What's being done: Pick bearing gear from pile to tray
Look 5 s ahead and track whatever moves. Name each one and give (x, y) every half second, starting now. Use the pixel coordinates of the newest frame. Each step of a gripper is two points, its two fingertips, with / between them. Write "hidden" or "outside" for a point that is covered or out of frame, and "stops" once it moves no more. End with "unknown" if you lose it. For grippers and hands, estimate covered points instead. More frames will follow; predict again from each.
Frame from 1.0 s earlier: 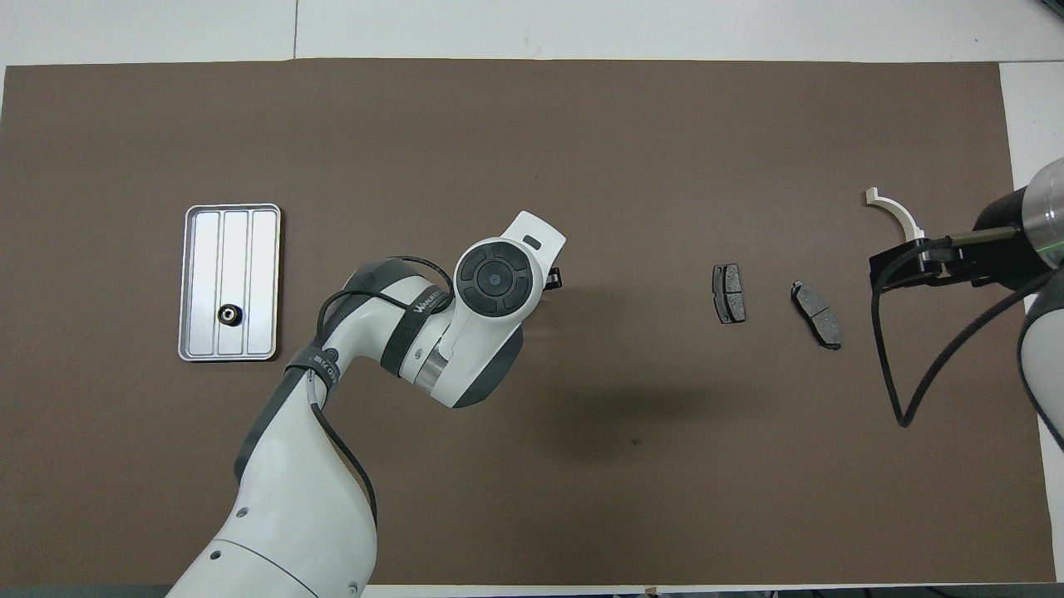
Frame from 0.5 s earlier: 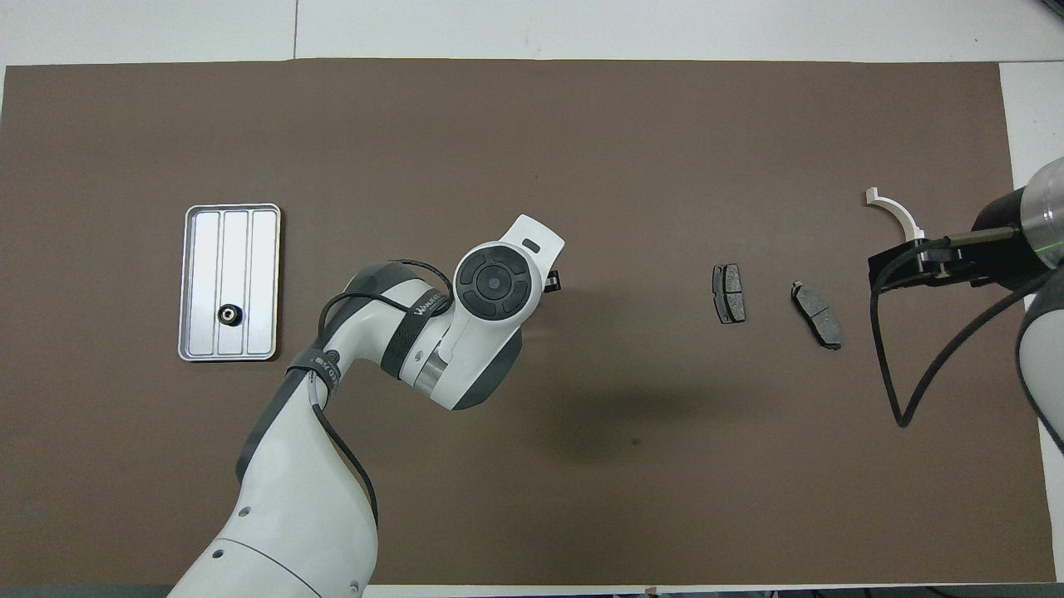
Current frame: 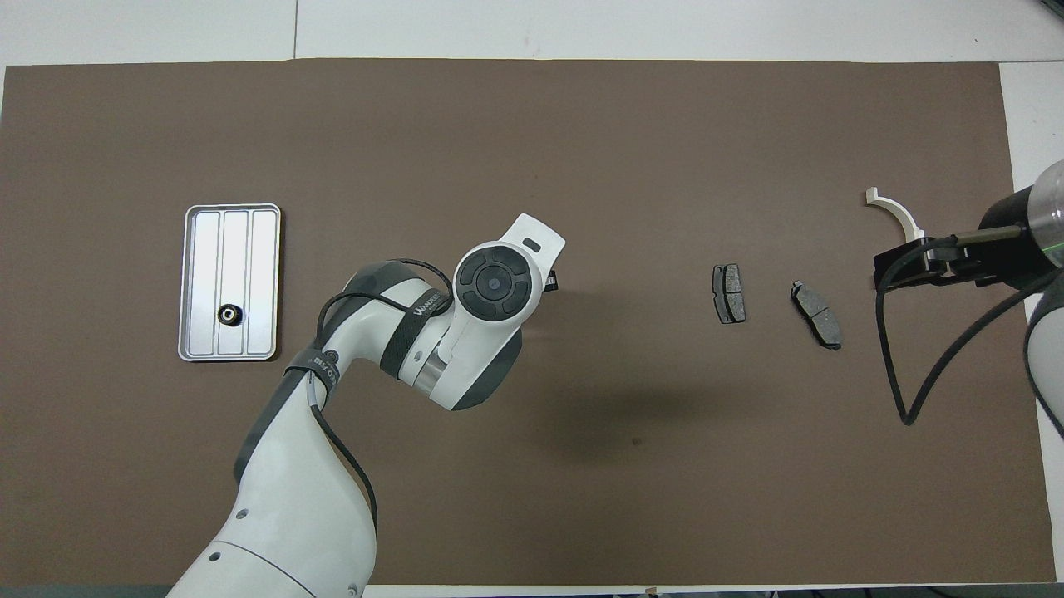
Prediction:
small black bearing gear: hidden hidden (131, 198) (173, 210) (215, 231) (229, 250) stops
robot's left gripper: (519, 285)/(504, 288) (466, 209)/(450, 212) (173, 161)/(155, 162) (186, 218)/(171, 218) (226, 235)/(211, 235) (231, 246)/(216, 245) (235, 252)/(221, 252) (244, 250)/(198, 249) (139, 171)/(67, 187) (108, 237)/(17, 250) (150, 275)/(53, 277)
robot's right gripper: (975, 276)/(882, 281) (982, 276)/(889, 280) (986, 276)/(893, 280) (988, 276)/(895, 279) (986, 260)/(893, 264) (986, 258)/(893, 262) (986, 258)/(893, 262) (986, 258)/(893, 262) (983, 258)/(890, 262) stops

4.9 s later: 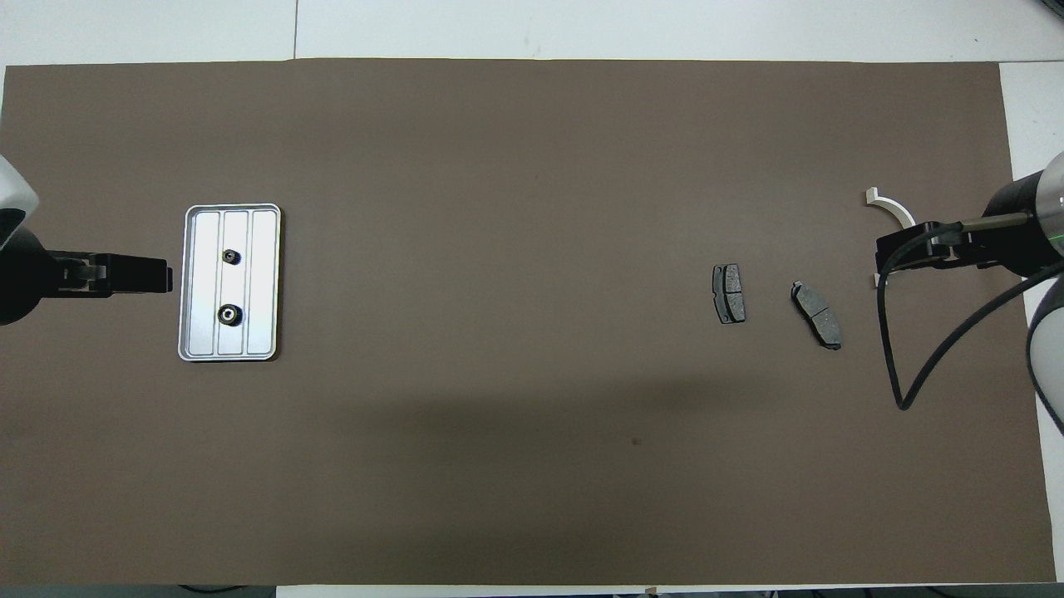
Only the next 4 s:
robot's left gripper: (160, 275)/(64, 277) (139, 281)/(45, 283) (107, 288)/(11, 290) (90, 279)/outside (99, 275)/(4, 279) (110, 276)/(18, 280) (116, 277)/(24, 279) (127, 276)/(38, 279) (131, 276)/(43, 279)

